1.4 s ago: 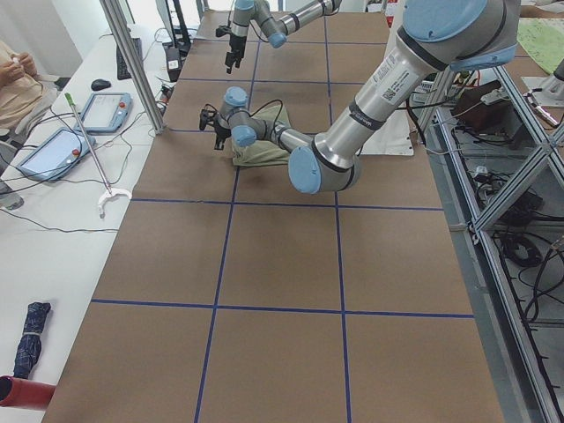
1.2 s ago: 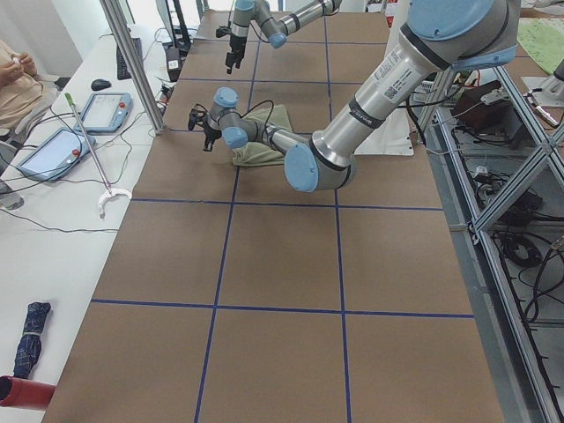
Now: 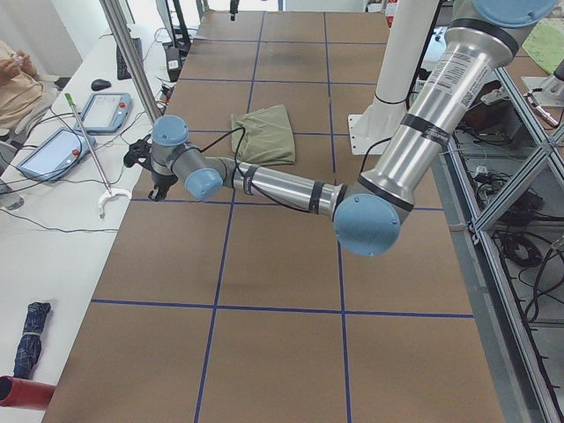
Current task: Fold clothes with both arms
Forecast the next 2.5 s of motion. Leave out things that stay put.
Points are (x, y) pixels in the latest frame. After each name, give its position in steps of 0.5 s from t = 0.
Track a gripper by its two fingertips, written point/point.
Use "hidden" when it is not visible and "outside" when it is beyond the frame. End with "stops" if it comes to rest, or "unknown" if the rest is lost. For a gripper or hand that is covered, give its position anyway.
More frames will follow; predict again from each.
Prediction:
robot's left gripper: (161, 202)/(161, 202) (168, 248)/(177, 234) (191, 268)/(206, 240) (197, 273)/(212, 245) (198, 278)/(212, 250) (199, 280)/(213, 251)
robot's right gripper: (237, 19)/(239, 12) (255, 11)/(255, 4) (259, 7)/(260, 0) (260, 8)/(262, 1) (264, 14)/(265, 7) (265, 19)/(265, 11)

